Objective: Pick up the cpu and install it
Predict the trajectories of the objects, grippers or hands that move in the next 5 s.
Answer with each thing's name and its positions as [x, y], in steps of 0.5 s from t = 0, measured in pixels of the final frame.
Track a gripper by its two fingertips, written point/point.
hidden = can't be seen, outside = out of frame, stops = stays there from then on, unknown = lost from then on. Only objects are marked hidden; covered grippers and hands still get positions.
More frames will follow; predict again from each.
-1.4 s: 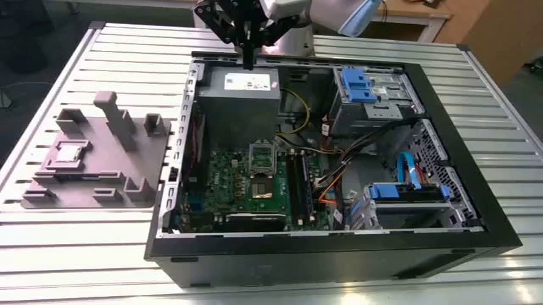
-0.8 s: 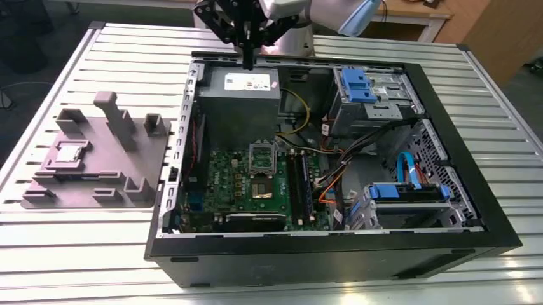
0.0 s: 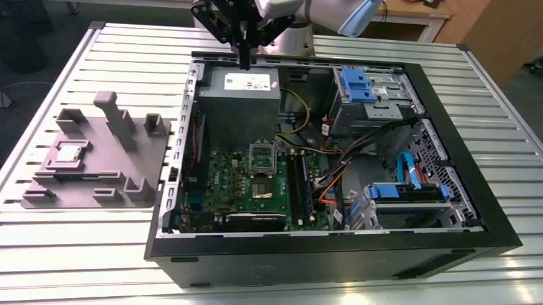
gripper: [247, 69]/[246, 69] [243, 69]/[243, 69] [240, 69]/[240, 69] [237, 69]/[237, 69] [223, 69]/[222, 69] [221, 70]/[220, 70] [220, 70]/[220, 70] [218, 70]/[218, 70] [214, 70]/[214, 70] [210, 70]/[209, 70] [207, 70]/[207, 70]

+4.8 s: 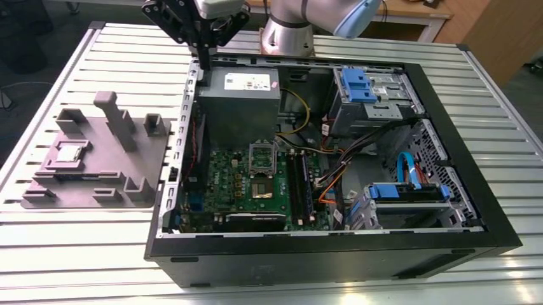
gripper: [208, 70]/[208, 70] [206, 70]/[206, 70] [205, 70]/[205, 70] [205, 71]/[205, 71] [198, 76]/[198, 76] [197, 76]/[197, 76] stops

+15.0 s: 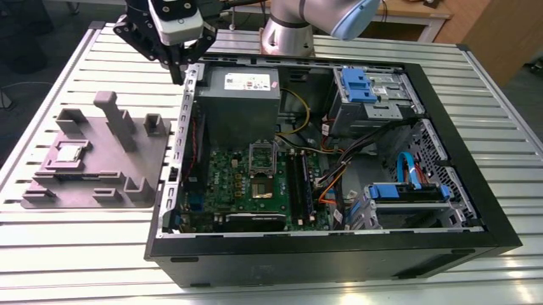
gripper: [182, 86]/[181, 86] [181, 86]/[181, 86] [178, 87]/[178, 87] [177, 87]/[177, 87] [176, 87]/[176, 87] [176, 87]/[176, 87] [175, 88]/[175, 88] [174, 88]/[174, 88] [173, 88]/[173, 88] stops

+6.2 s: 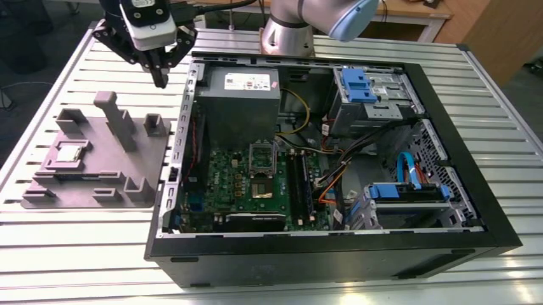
gripper: [165, 89]/[164, 89] [162, 89]/[162, 89] [159, 90]/[159, 90] [157, 90]/[157, 90] [155, 90]/[154, 90] [152, 90]/[152, 90] [149, 90]/[149, 90] [147, 91]/[147, 91] [145, 91]/[144, 91] stops

